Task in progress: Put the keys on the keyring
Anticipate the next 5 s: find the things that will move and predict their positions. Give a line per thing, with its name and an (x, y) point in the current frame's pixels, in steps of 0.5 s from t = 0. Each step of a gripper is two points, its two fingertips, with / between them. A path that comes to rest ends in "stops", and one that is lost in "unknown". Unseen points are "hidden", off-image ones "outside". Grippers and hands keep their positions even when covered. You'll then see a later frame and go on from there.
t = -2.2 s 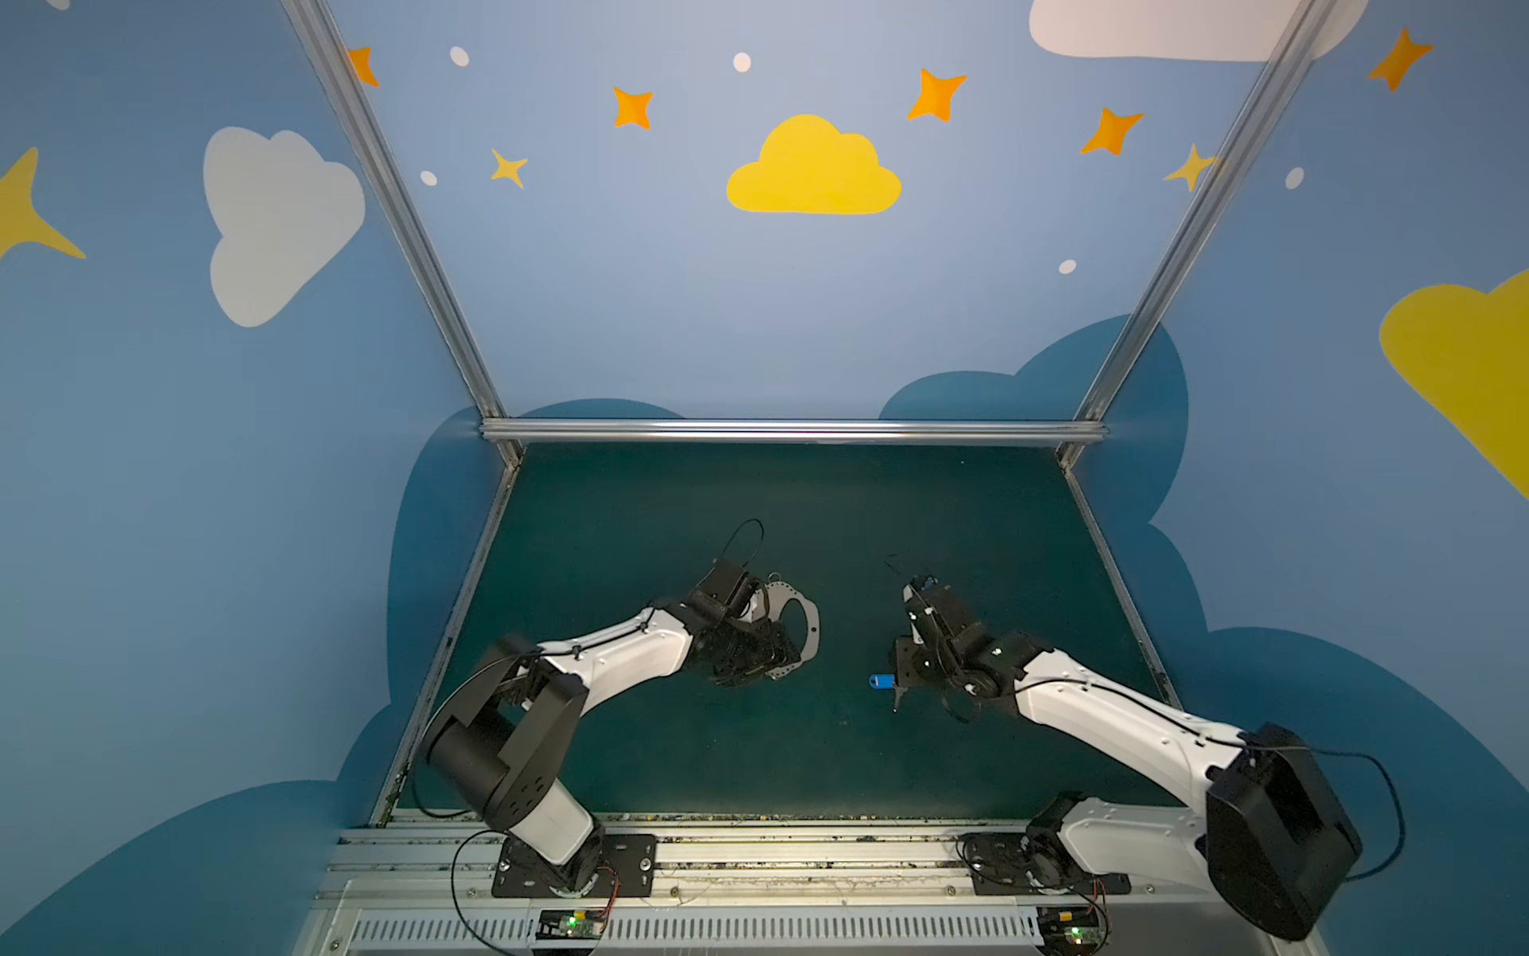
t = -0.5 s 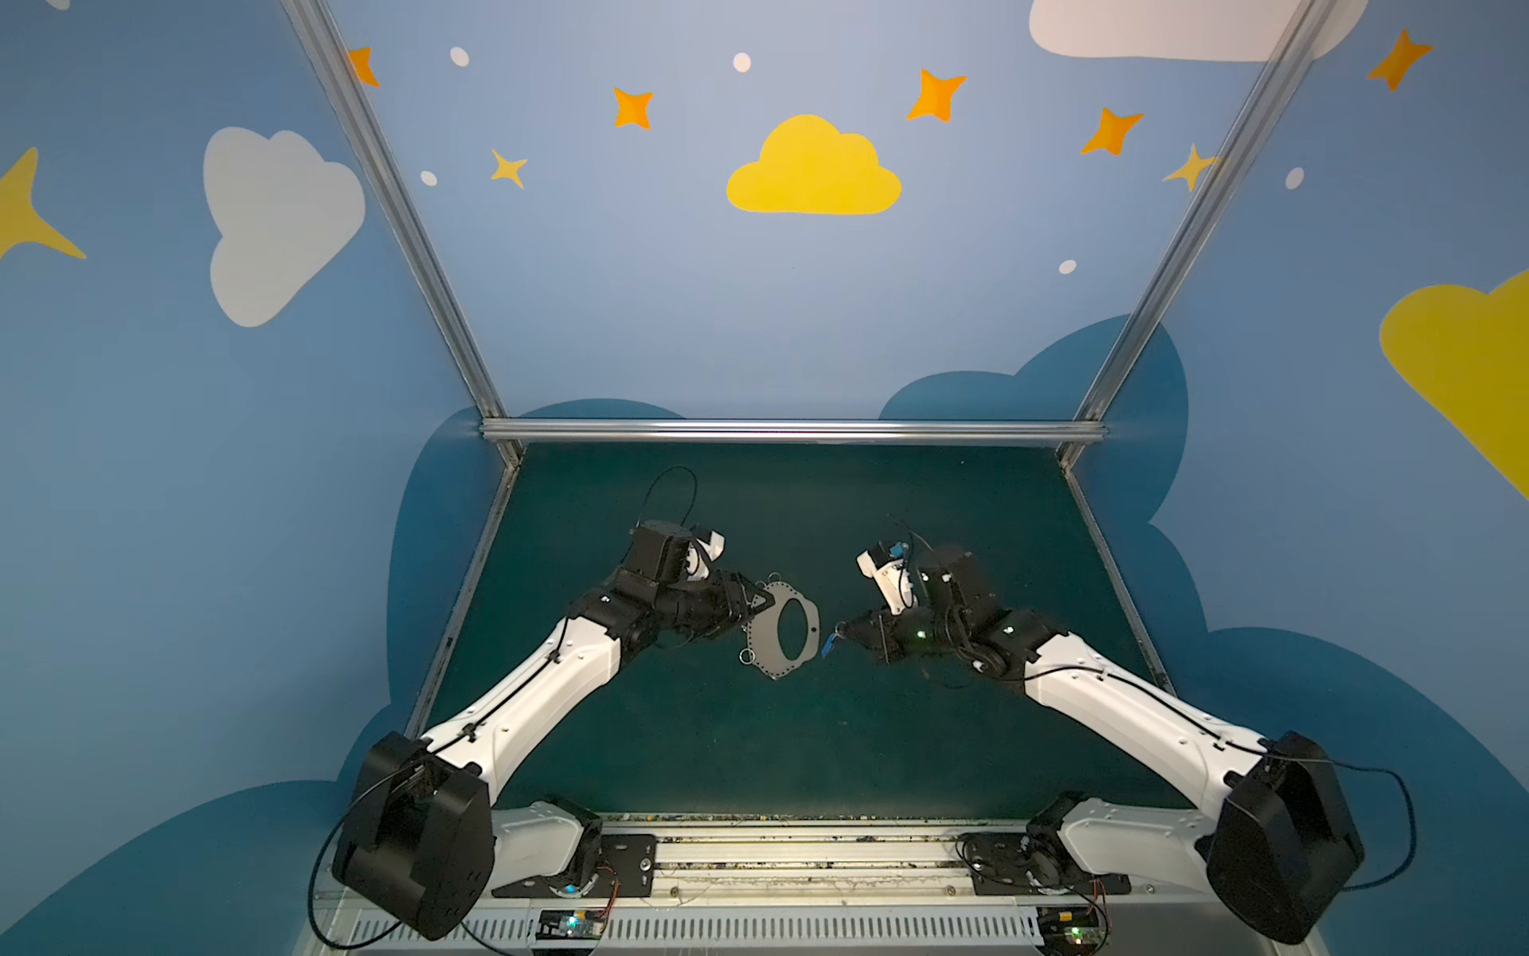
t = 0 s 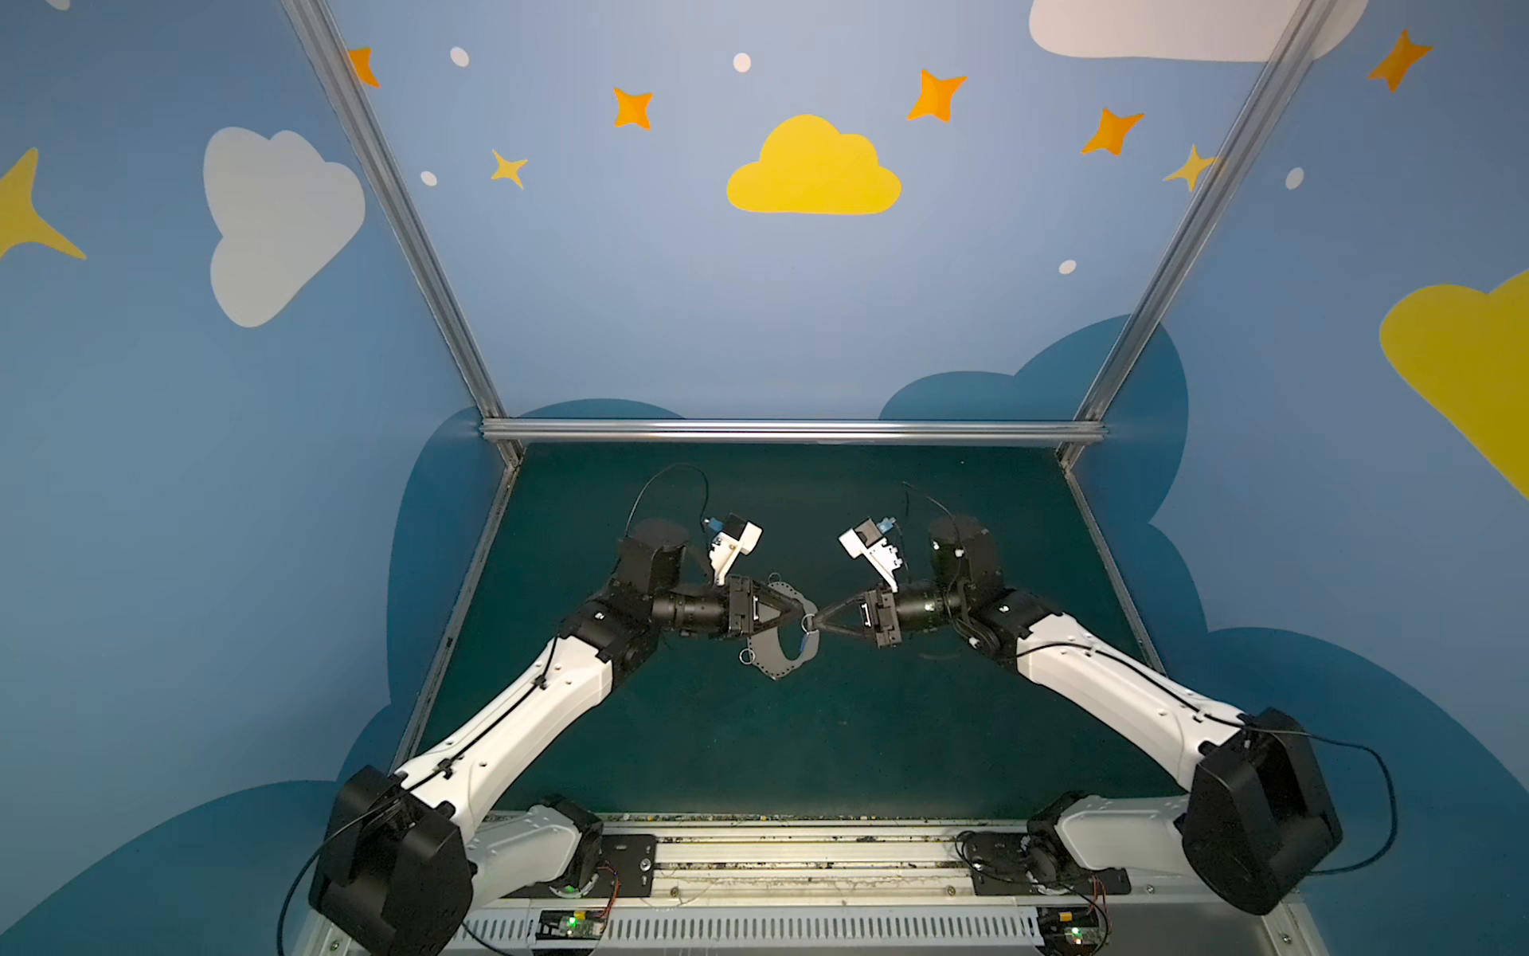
key with blue tag: (812, 633) (810, 650) (812, 641) (805, 612) (805, 598) (805, 600) (798, 600) (800, 600) (800, 616) (799, 629) (795, 632)
left gripper: (805, 607)/(803, 619) (815, 626)/(812, 633) (811, 618)/(808, 626) (801, 593)/(799, 600) (803, 576)/(803, 583) (802, 576)/(802, 583) (796, 573)/(796, 581) (764, 571)/(762, 588) (788, 595)/(785, 608) (805, 614)/(803, 623) (794, 612)/(794, 620)
right gripper: (815, 617)/(817, 624) (815, 626)/(817, 633) (819, 620)/(821, 628) (830, 599)/(830, 607) (823, 580)/(823, 588) (809, 576)/(809, 583) (800, 576)/(800, 583) (803, 578)/(803, 585) (805, 597)/(807, 604) (809, 611)/(812, 618) (817, 606)/(817, 613)

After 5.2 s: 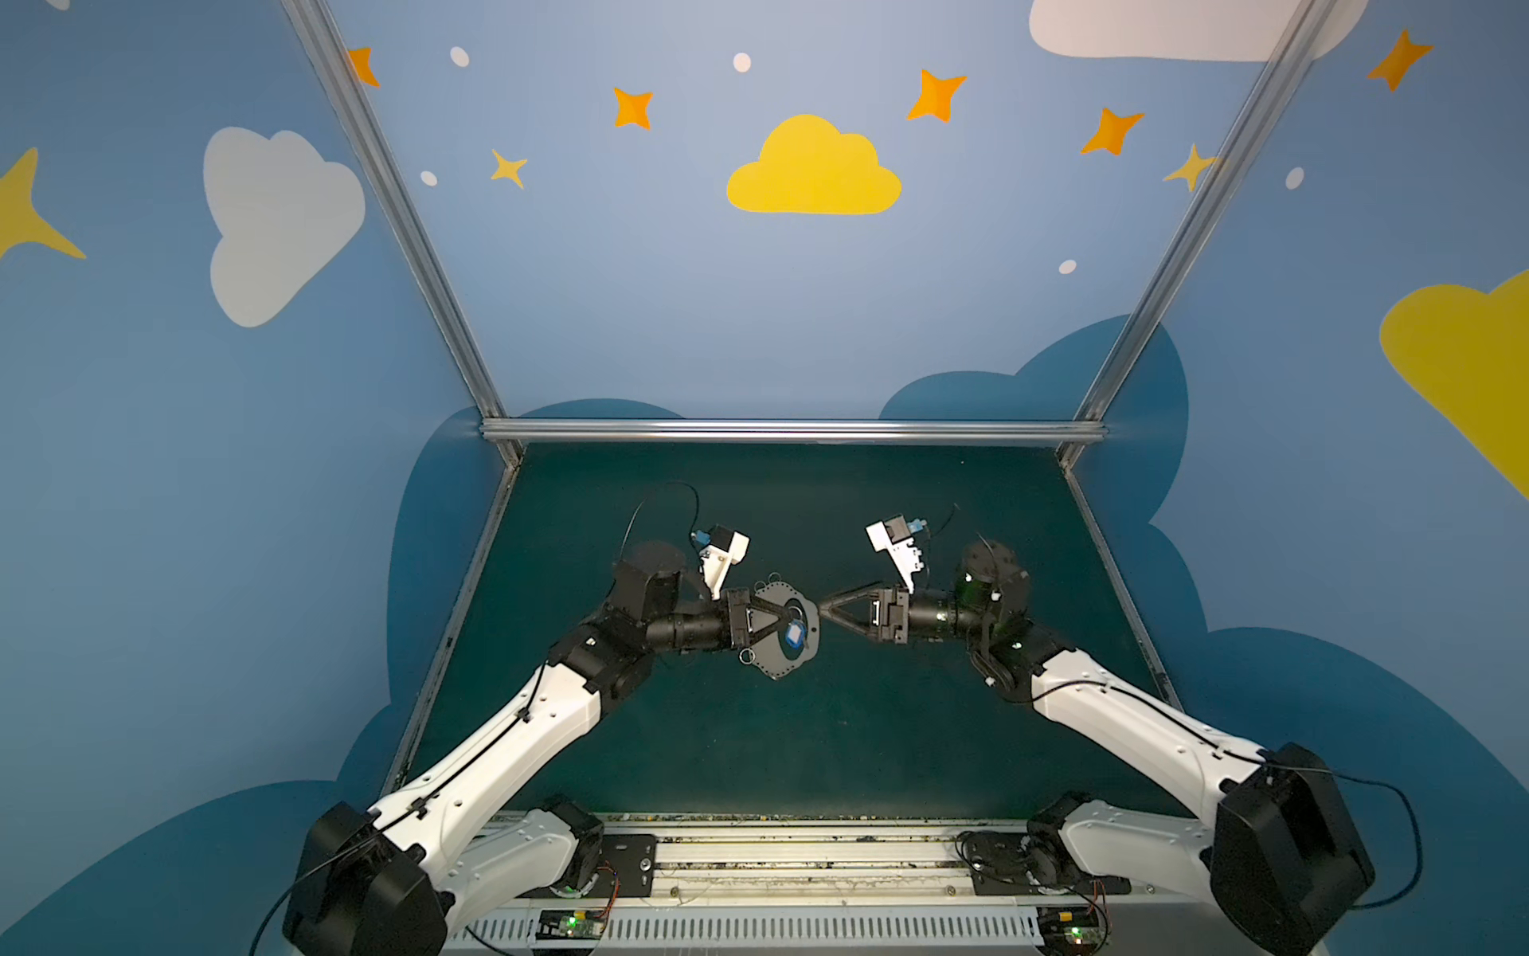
key with blue tag: (793, 633) (803, 619) (793, 618) (788, 621) (811, 626) (844, 659) (848, 684) (839, 694) (827, 706) (802, 709) (795, 697)
left gripper: (791, 612)/(791, 619) (798, 595)/(796, 602) (791, 593)/(789, 600) (779, 590)/(776, 598) (766, 606)/(762, 617) (771, 646)/(765, 656) (777, 665)/(769, 674) (781, 669)/(772, 676) (781, 667)/(772, 674) (783, 657)/(773, 664) (786, 654)/(776, 662)
right gripper: (819, 605)/(819, 612) (798, 595)/(800, 602) (792, 592)/(795, 599) (794, 593)/(796, 600) (818, 602)/(819, 609) (853, 637)/(853, 644) (855, 663)/(855, 670) (844, 672)/(844, 680) (831, 684)/(834, 692) (804, 688)/(806, 695) (797, 675)/(799, 682)

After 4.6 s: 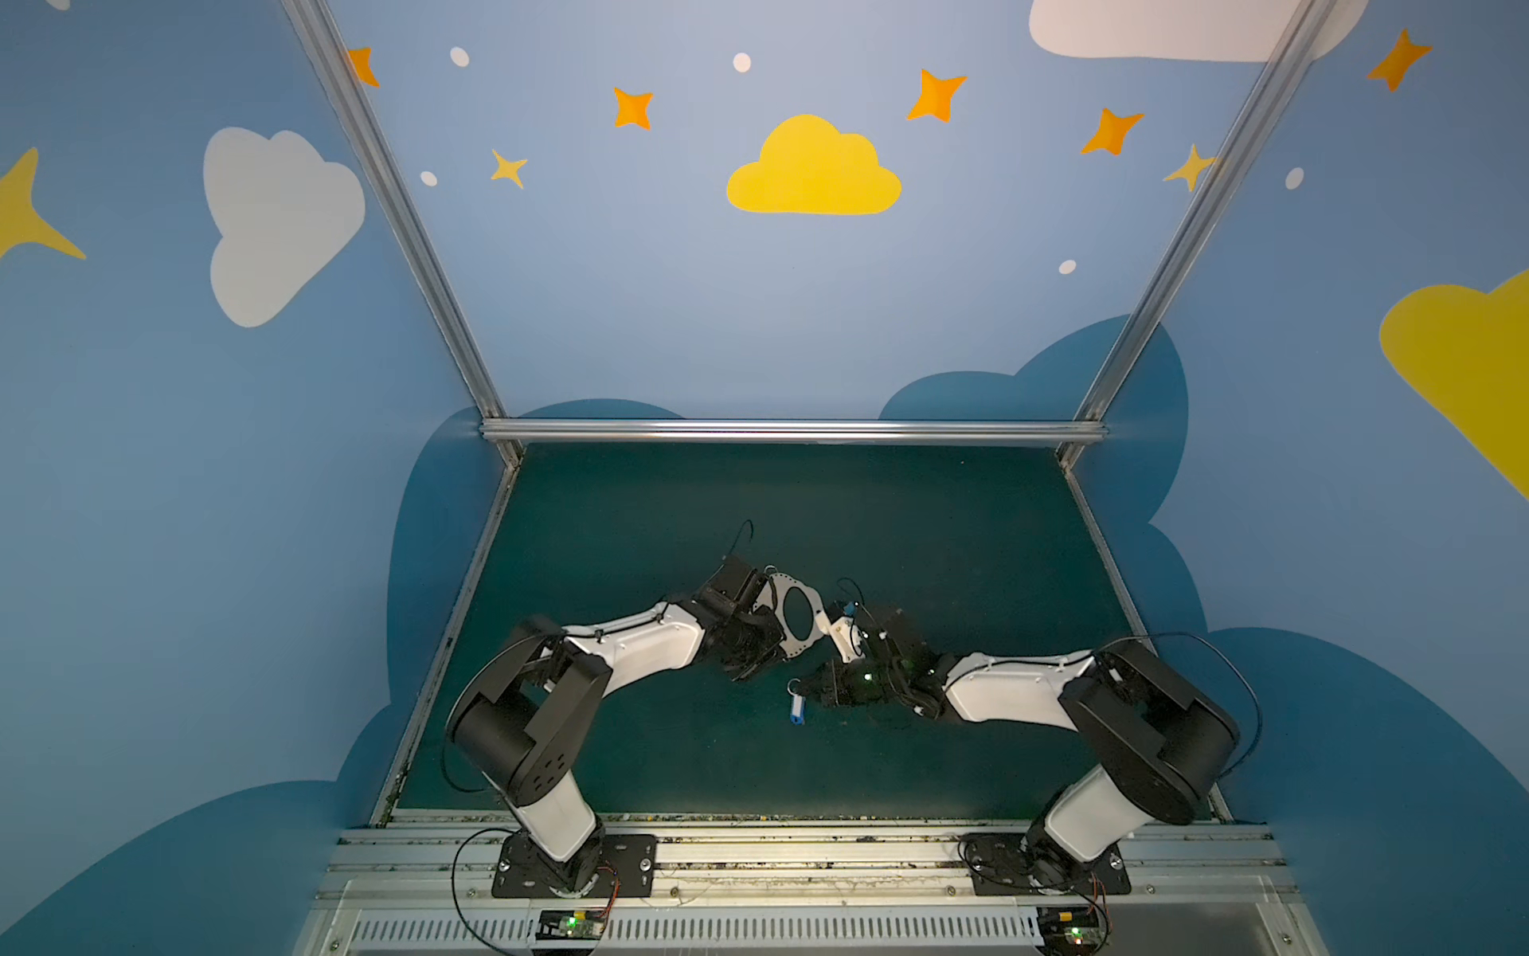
key with blue tag: (796, 705) (794, 694) (795, 684) (802, 676) (808, 666) (809, 652) (811, 637) (813, 627) stops
left gripper: (784, 655)/(774, 662) (786, 654)/(777, 662) (790, 652)/(780, 661) (796, 648)/(787, 658) (798, 642)/(791, 652) (788, 627)/(782, 638) (778, 611)/(773, 625) (774, 595)/(769, 609) (779, 576)/(774, 591) (791, 584)/(786, 596) (798, 595)/(794, 605)
right gripper: (798, 684)/(800, 691) (797, 673)/(799, 680) (798, 663)/(800, 670) (808, 654)/(811, 663) (817, 645)/(820, 655) (819, 632)/(820, 642) (821, 620)/(821, 629) (822, 610)/(822, 619) (824, 606)/(824, 614) stops

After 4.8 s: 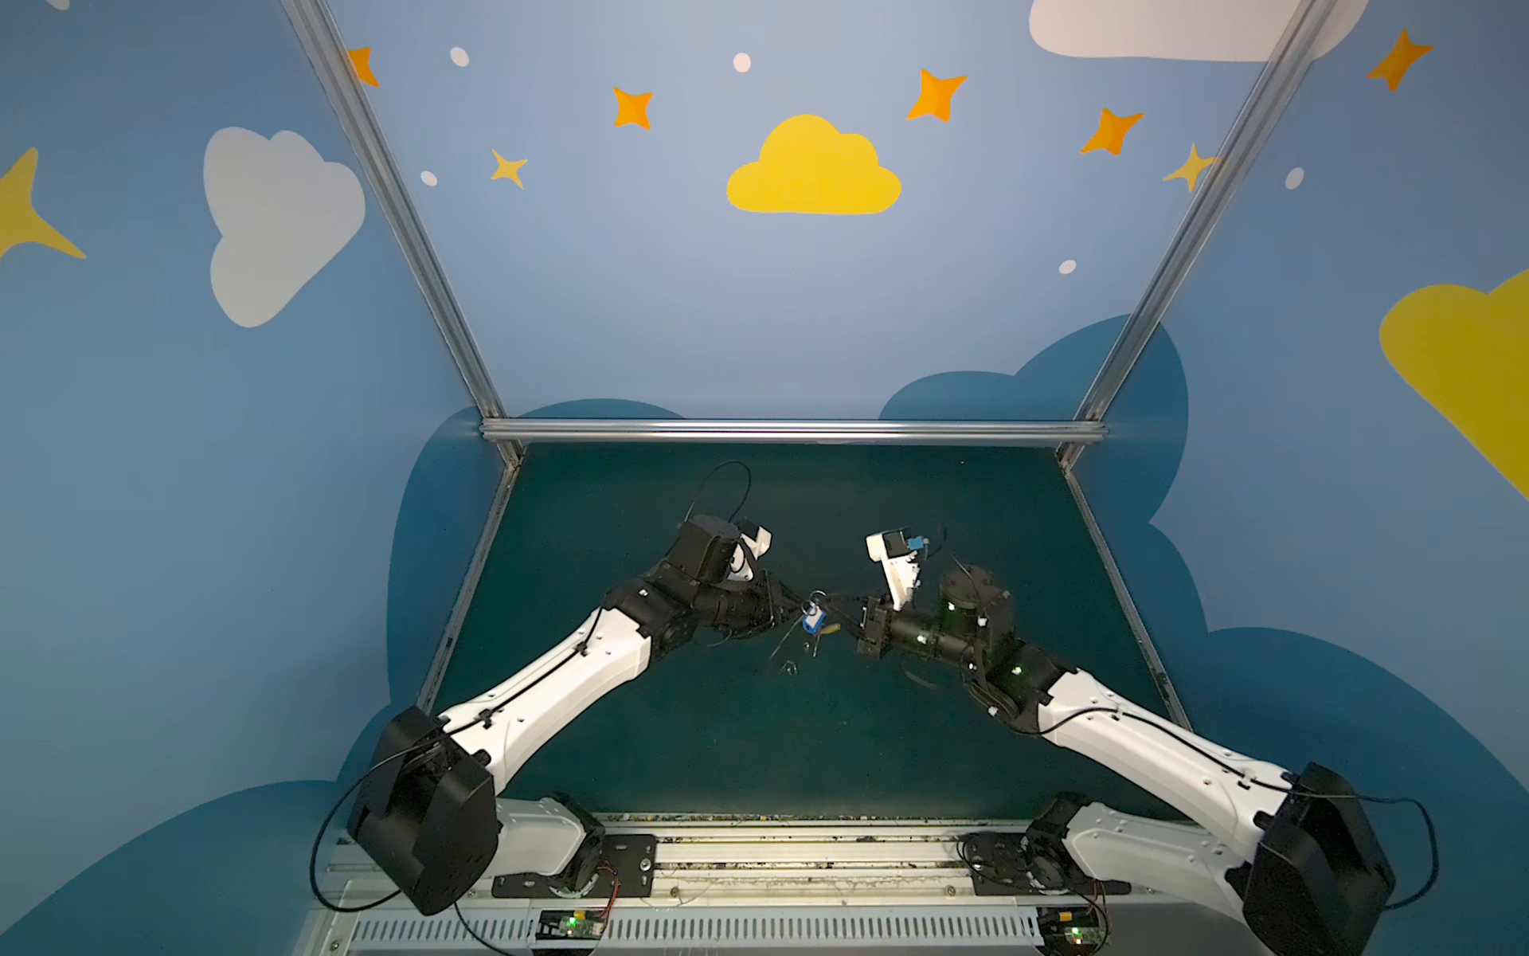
grey metal keyring plate: (796, 638) (788, 643) (788, 649) (788, 655) (788, 660) (784, 660) (789, 663) (797, 665) (804, 666) (811, 667) (809, 653)
key with yellow tag: (827, 631) hidden hidden hidden (802, 657) (801, 655) (795, 645) (788, 645) stops
right gripper: (822, 597)/(822, 605) (819, 597)/(819, 605) (816, 603)/(816, 611) (813, 609)/(813, 617) (810, 614)/(810, 621) (810, 614)/(810, 621) (810, 616)/(810, 623) (807, 620)/(807, 628) (804, 625)/(804, 632) (801, 630)/(801, 637) (805, 615)/(805, 622)

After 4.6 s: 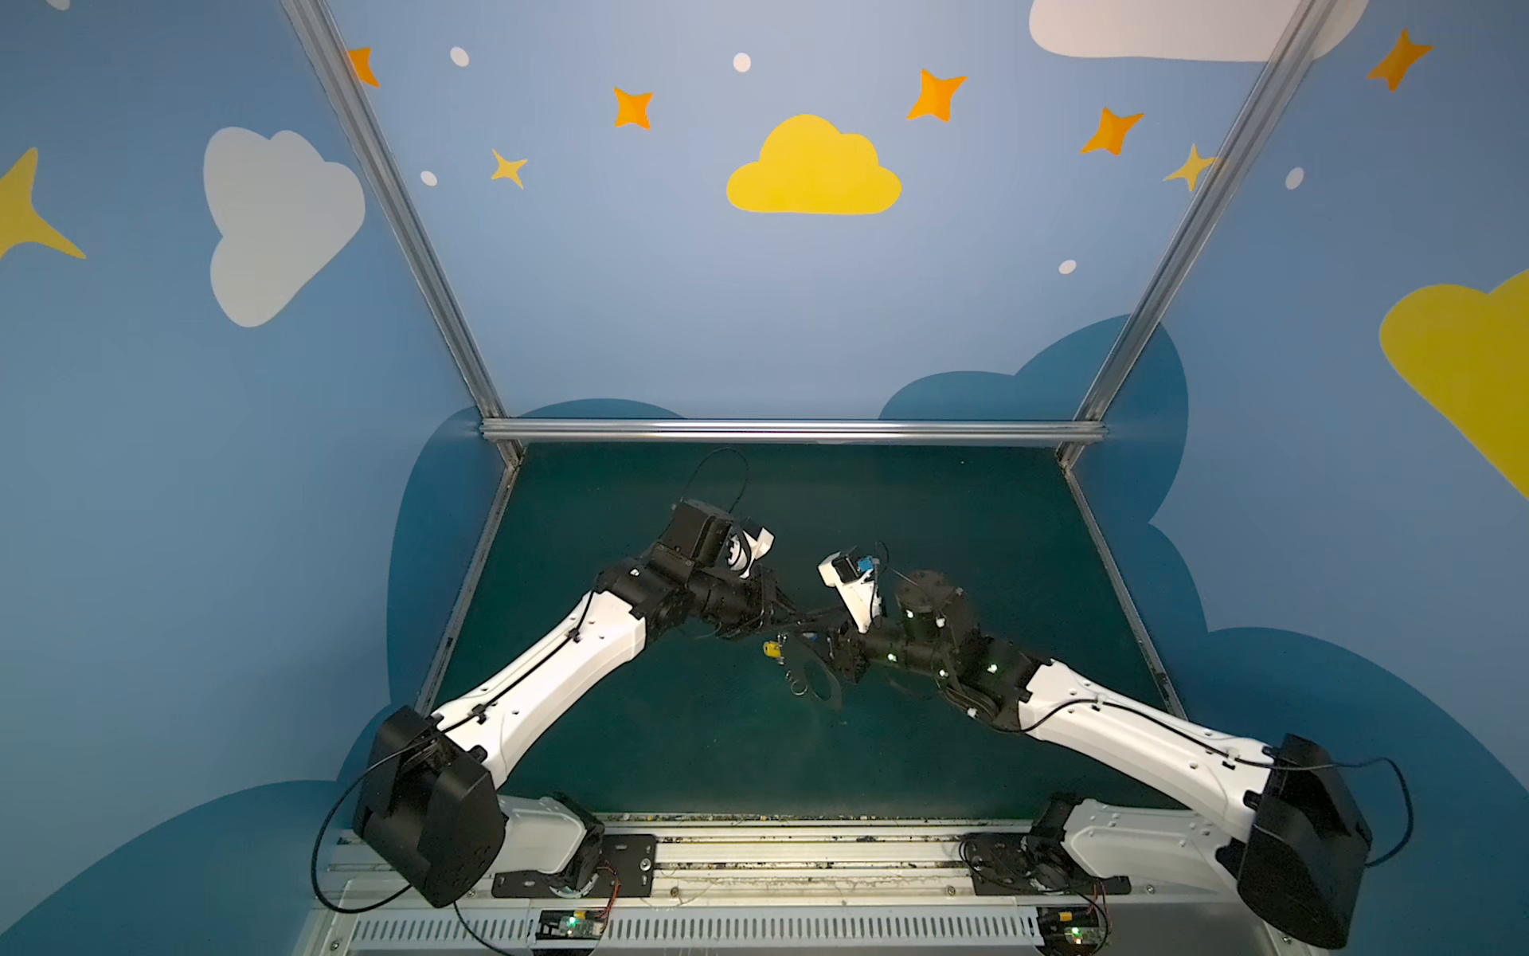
grey metal keyring plate: (812, 667) (808, 649) (803, 632) (800, 622) (800, 623) (800, 623) (806, 633) (801, 627) stops
key with blue tag: (803, 629) (805, 613) (806, 597) (807, 590) (807, 594) (807, 597) (806, 597) (802, 592) stops
key with yellow tag: (774, 650) (784, 655) (794, 659) (800, 658) (798, 646) (796, 635) (799, 630) (814, 627) (826, 615) (816, 598) (796, 578)
right gripper: (800, 631)/(800, 638) (806, 611)/(806, 618) (811, 591)/(811, 598) (814, 580)/(814, 587) stops

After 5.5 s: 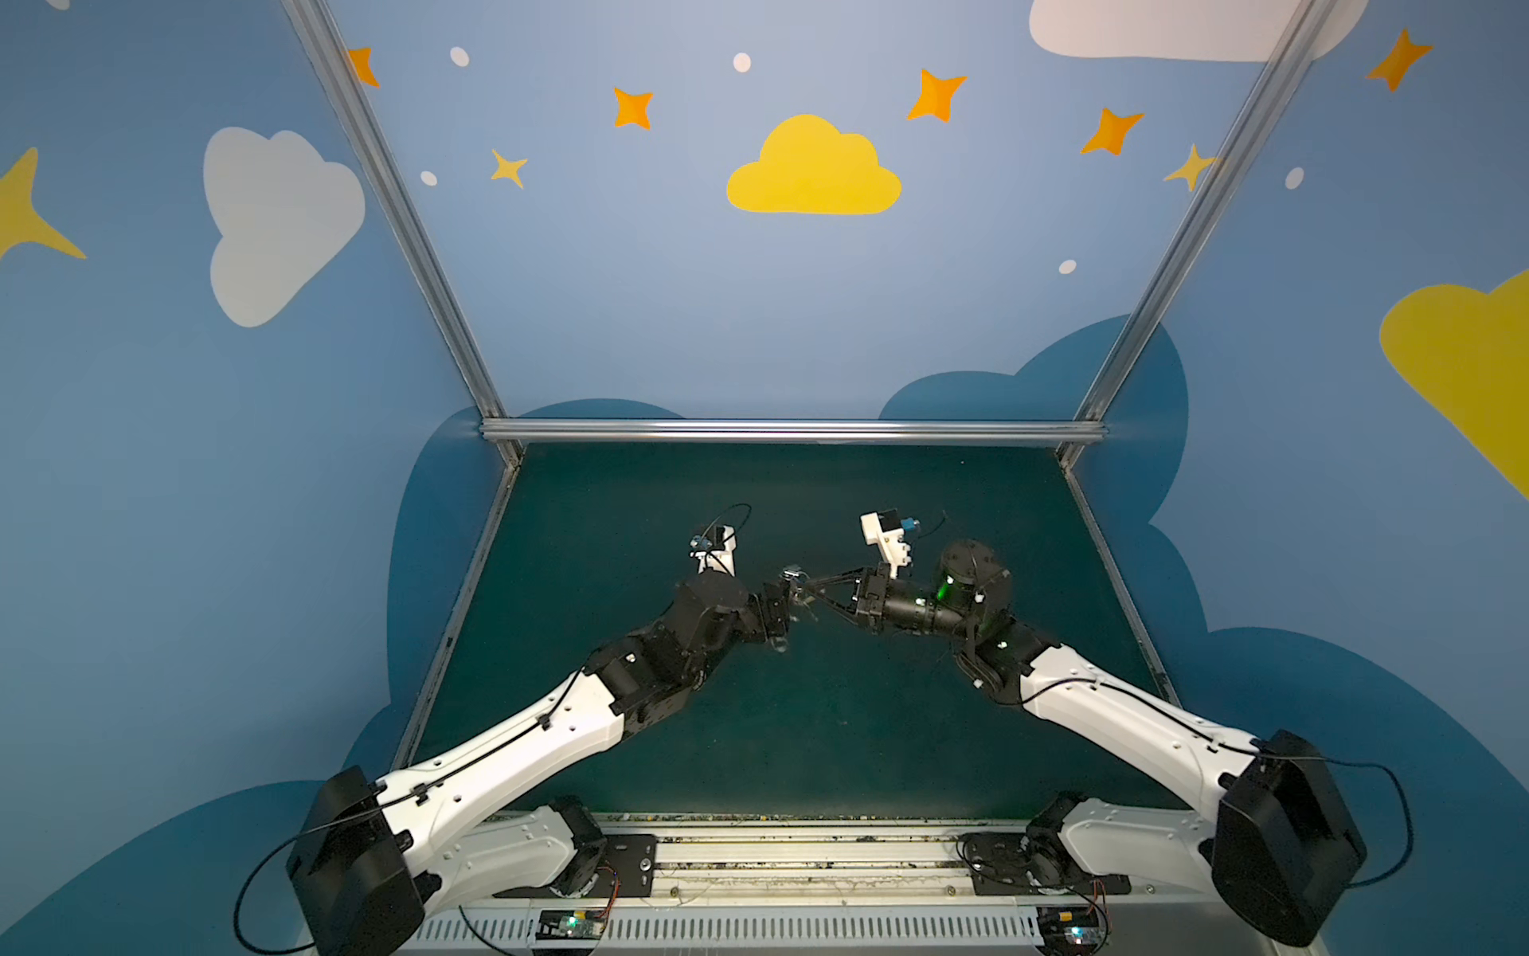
grey metal keyring plate: (788, 614) (815, 655) (803, 652) (806, 627) (801, 612) (810, 605) (824, 607) (833, 607) (845, 607) stops
key with blue tag: (796, 583) (798, 612) (800, 604) (806, 590) (804, 584) (798, 581) (827, 574) (828, 572) (833, 570) (840, 574) (854, 565)
key with yellow tag: (805, 612) (805, 695) (806, 656) (780, 591) (771, 563) (762, 569) hidden (780, 595) (796, 598) (804, 601) (810, 591)
left gripper: (798, 593)/(796, 619) (776, 586)/(774, 619) (777, 611)/(774, 641) (790, 633)/(785, 668) (824, 643)/(818, 679) (865, 648)/(855, 684) (872, 624)/(863, 662) (856, 621)/(850, 659) (838, 618)/(835, 655) (831, 625)/(828, 662) (854, 652)/(847, 689)
right gripper: (803, 578)/(803, 588) (800, 597)/(800, 605) (806, 593)/(806, 600) (811, 582)/(811, 591) (816, 574)/(816, 583) (822, 566)/(822, 576) (831, 566)/(831, 576) (835, 566)/(835, 574) (839, 565)/(839, 572) (846, 569)/(846, 576) (861, 562)/(861, 569)

